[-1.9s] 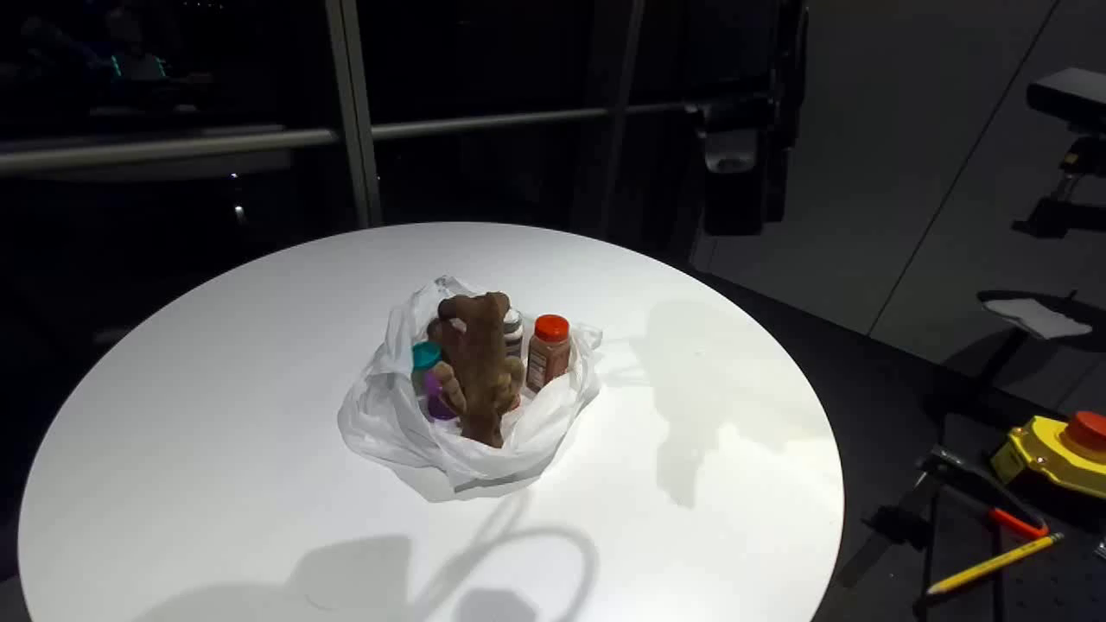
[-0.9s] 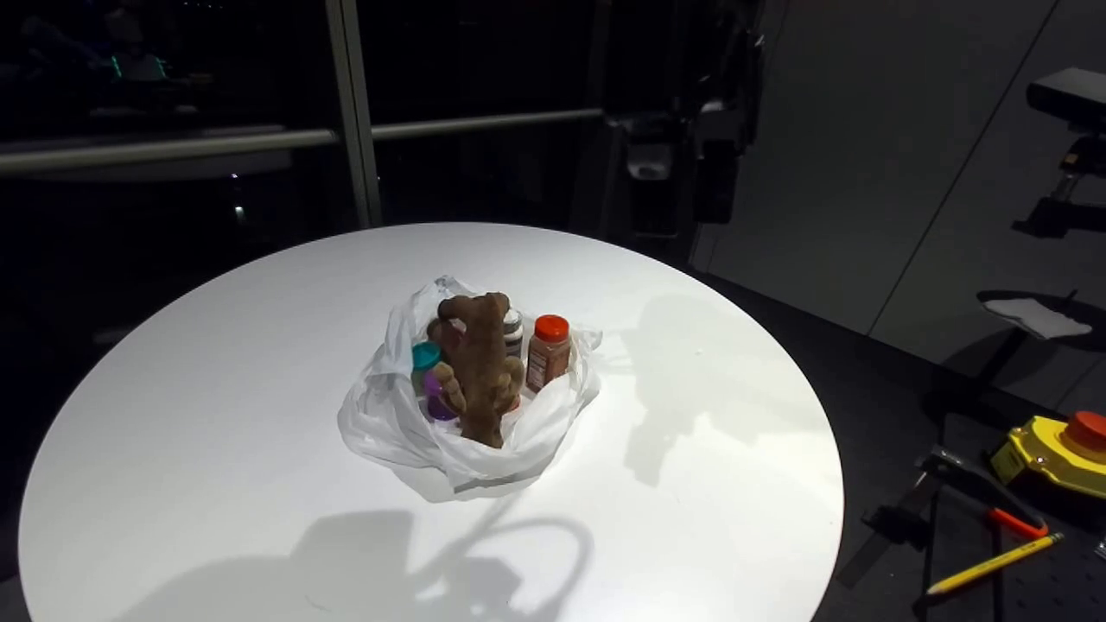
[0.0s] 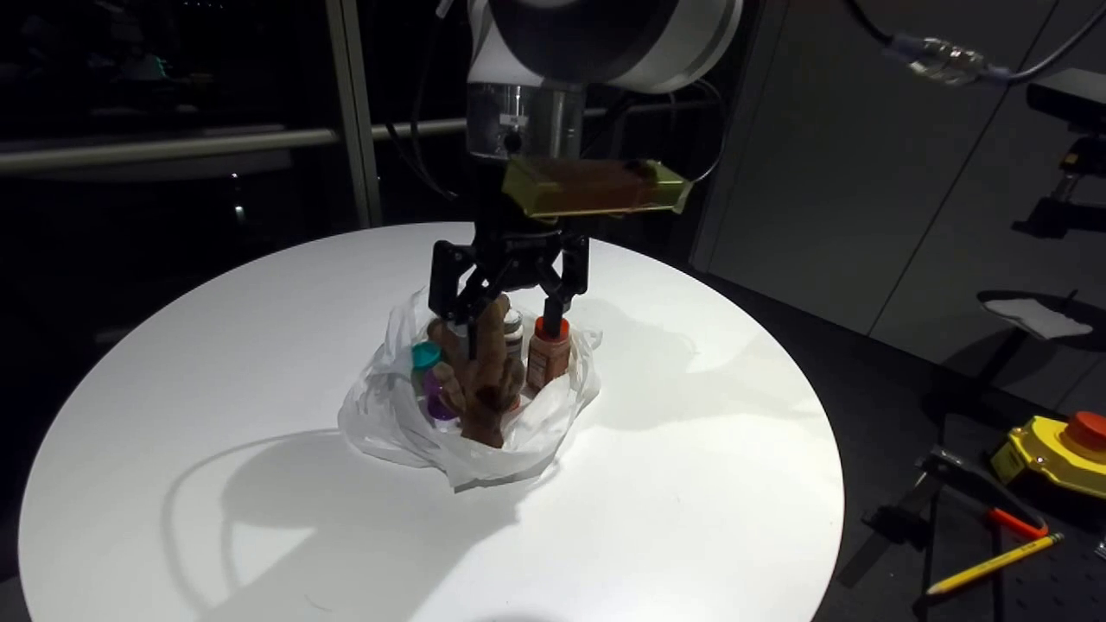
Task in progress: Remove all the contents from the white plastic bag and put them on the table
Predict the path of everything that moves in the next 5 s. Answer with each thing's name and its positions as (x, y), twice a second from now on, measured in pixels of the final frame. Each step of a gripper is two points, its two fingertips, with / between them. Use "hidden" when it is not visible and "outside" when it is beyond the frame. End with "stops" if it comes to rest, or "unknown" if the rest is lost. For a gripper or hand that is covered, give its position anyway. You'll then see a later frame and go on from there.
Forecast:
brown plush moose: (477, 366) (477, 366) (479, 366) (474, 344) (516, 260) (593, 249) (677, 306) (664, 335) (657, 352) stops
gripper: (549, 335)/(473, 356) (530, 314)/(459, 328) (512, 316)/(463, 322) (486, 310)/(472, 310) (504, 206)/(495, 205) (631, 182)/(623, 182) (676, 264)/(669, 266) (685, 278)/(663, 286) (666, 201)/(609, 218) (596, 233)/(534, 243) (580, 298)/(532, 314)

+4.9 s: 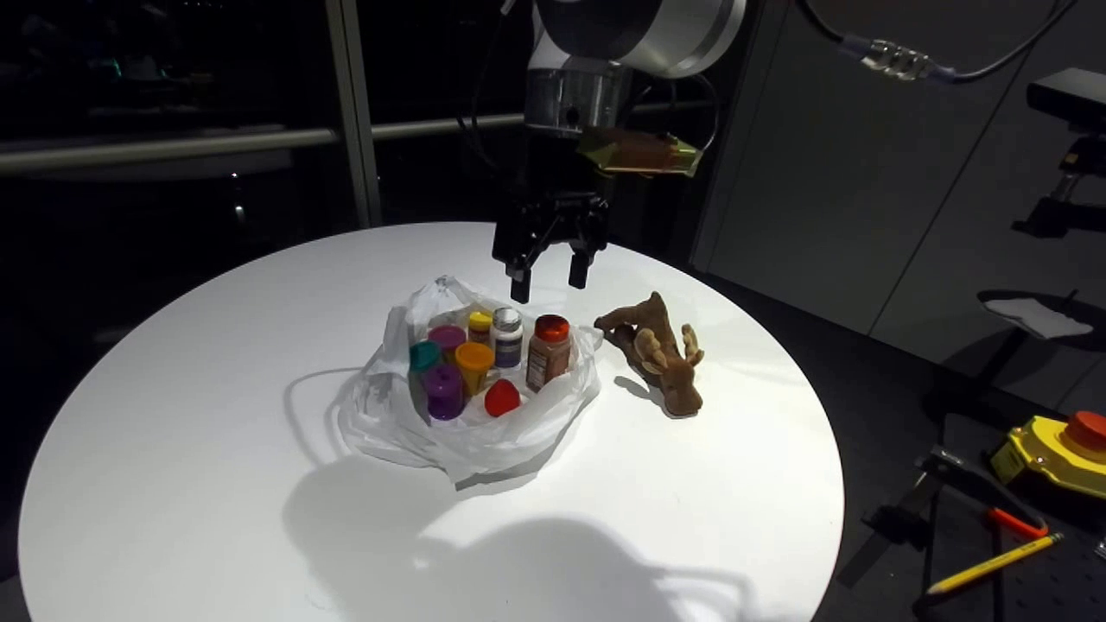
spice jar with red lid: (548, 352) (548, 352) (548, 352) (548, 352) (548, 352) (542, 335) (546, 304) (563, 270) (573, 266) (580, 276) (587, 285)
gripper: (576, 287)/(524, 301) (588, 312)/(543, 330) (588, 315)/(544, 334) (580, 322)/(535, 342) (569, 328)/(536, 343) (560, 322)/(535, 333) (559, 246)/(531, 252) (584, 228)/(556, 231) (592, 261)/(565, 264) (602, 270)/(575, 272) (606, 242)/(554, 240)

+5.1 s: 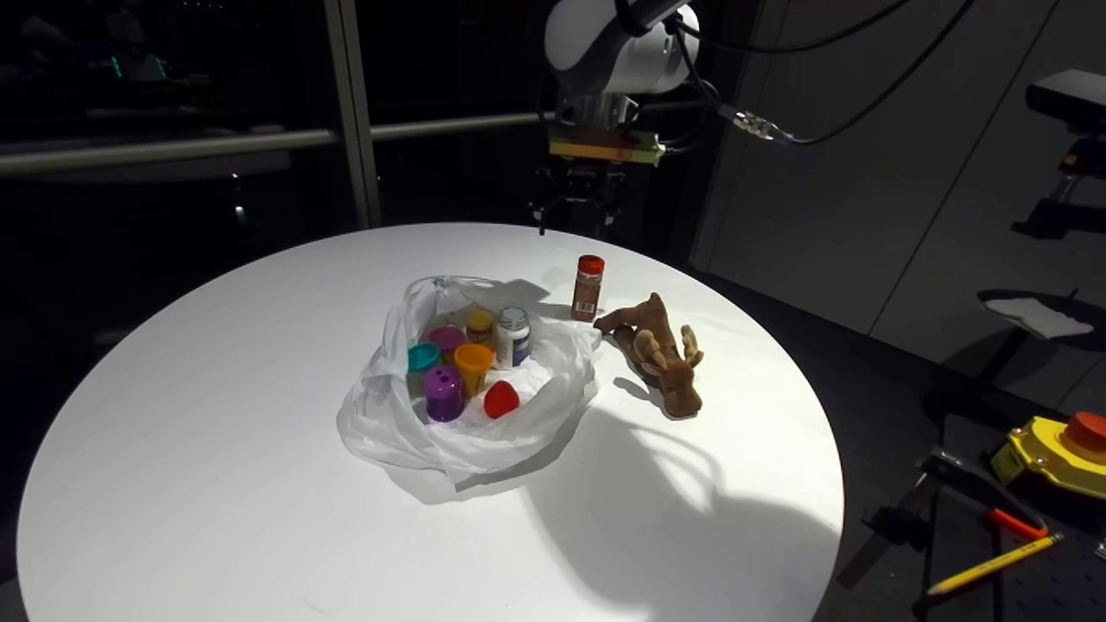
gripper: (599, 236)/(546, 233) (529, 245)/(466, 248) (537, 275)/(468, 281) (545, 293)/(476, 296) (547, 311)/(481, 309) (551, 327)/(487, 325) (541, 337)/(492, 334) (520, 337)/(508, 336) (521, 339)/(505, 338) (538, 334)/(488, 332) (547, 322)/(487, 320)

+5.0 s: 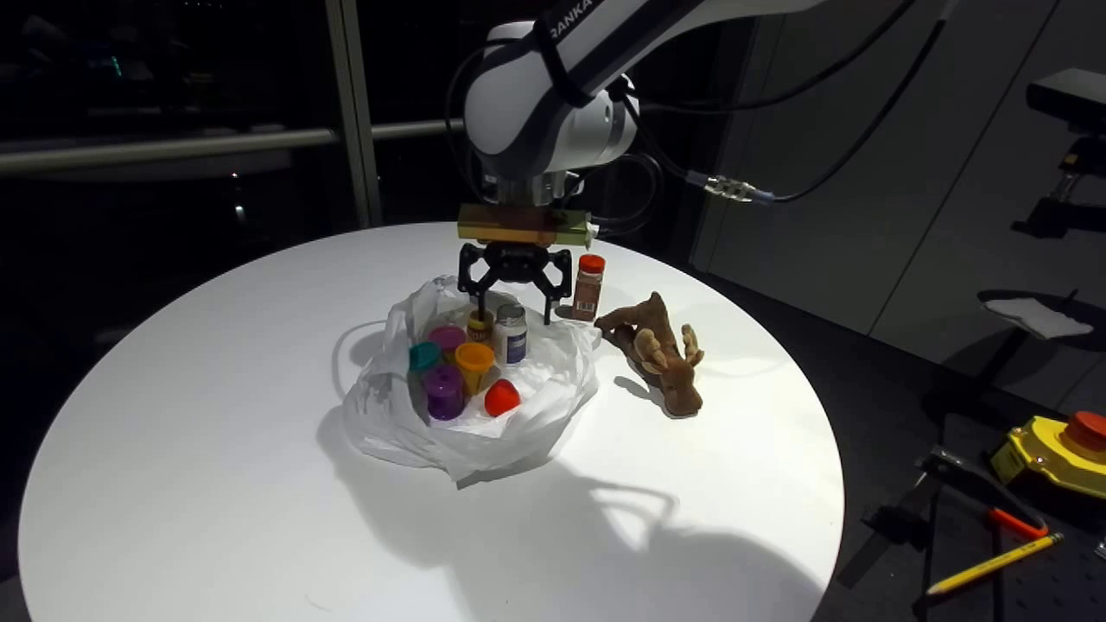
white pill bottle: (510, 333) (510, 332) (500, 313) (496, 217) (519, 223) (535, 283) (546, 291) (555, 297) stops
gripper: (547, 322)/(487, 320) (527, 327)/(498, 326) (515, 311)/(485, 310) (517, 195)/(485, 192) (539, 216)/(509, 214) (552, 283)/(525, 284) (565, 294)/(538, 294) (574, 288)/(542, 286) (556, 242)/(497, 237) (489, 251)/(414, 250) (515, 344)/(455, 367)

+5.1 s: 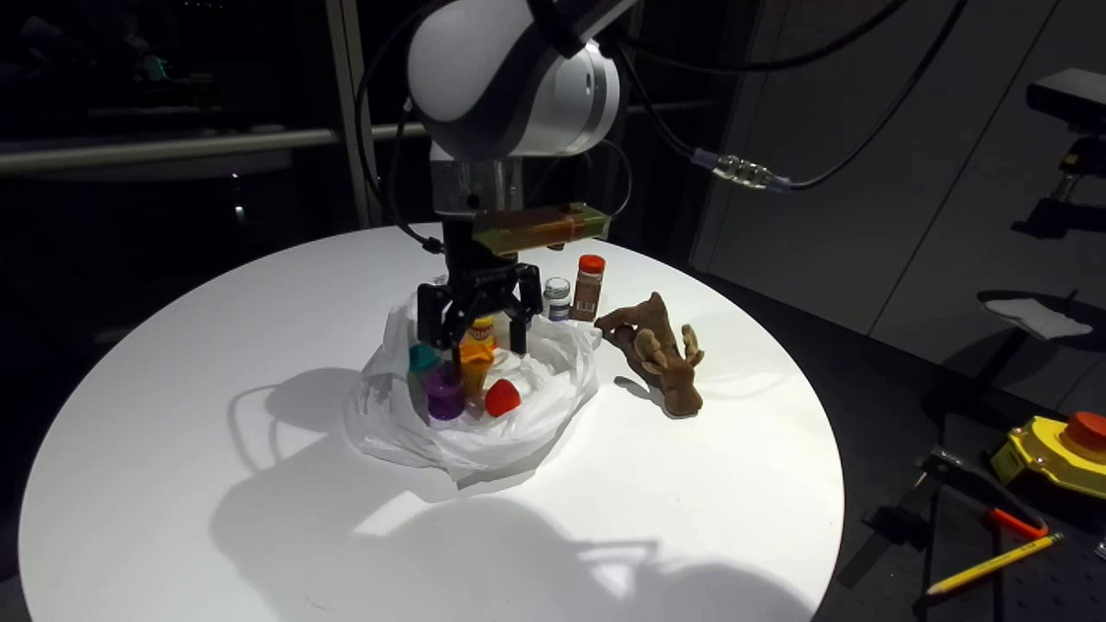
purple bottle: (444, 392) (444, 392) (444, 392) (444, 392) (444, 392) (444, 391) (444, 387) (444, 384) (452, 335) (495, 400) (504, 546)
gripper: (518, 352)/(460, 377) (517, 360)/(455, 382) (514, 361)/(444, 374) (506, 373)/(431, 382) (500, 384)/(425, 391) (488, 378)/(414, 382) (467, 389)/(425, 391) (464, 381)/(425, 382) (474, 326)/(429, 325) (538, 395)/(485, 404) (534, 544)/(480, 570)

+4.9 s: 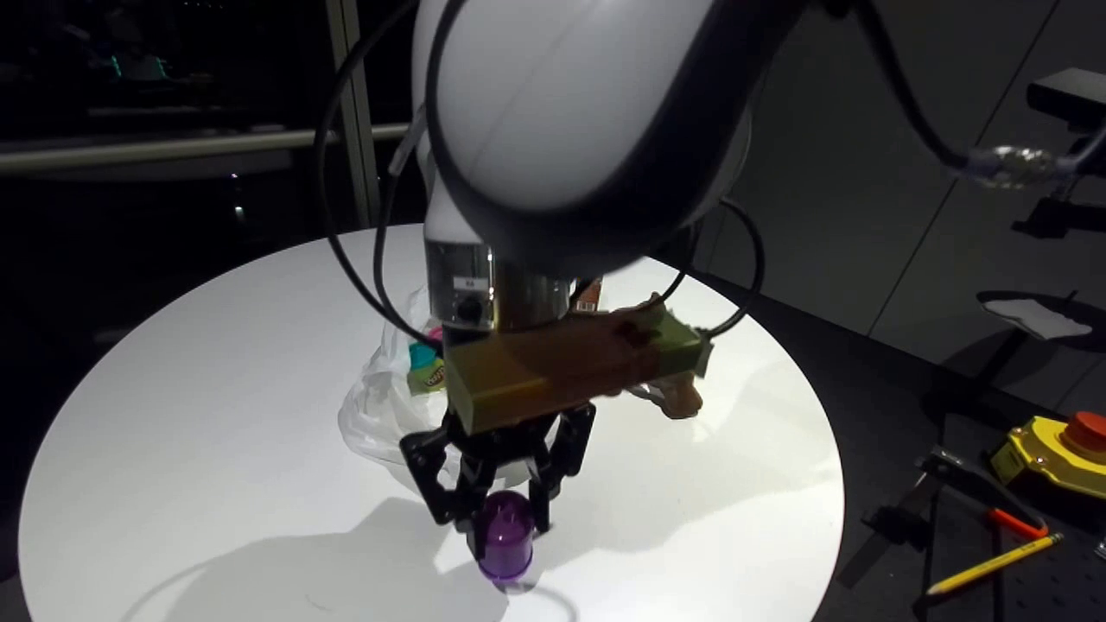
purple bottle: (505, 539) (500, 594) stops
yellow tub with orange lid: hidden hidden hidden (472, 368) (472, 368) (472, 368) (472, 368) (471, 366) (467, 358) (489, 339) (537, 409)
gripper: (536, 526)/(482, 549) (529, 589)/outside (505, 456)/(408, 491) (542, 352)/(469, 373) (528, 348)/(471, 373) (507, 346)/(454, 370) (508, 347)/(459, 374) (497, 351)/(461, 372) (484, 345)/(457, 360) (504, 321)/(475, 341) (567, 398)/(534, 430)

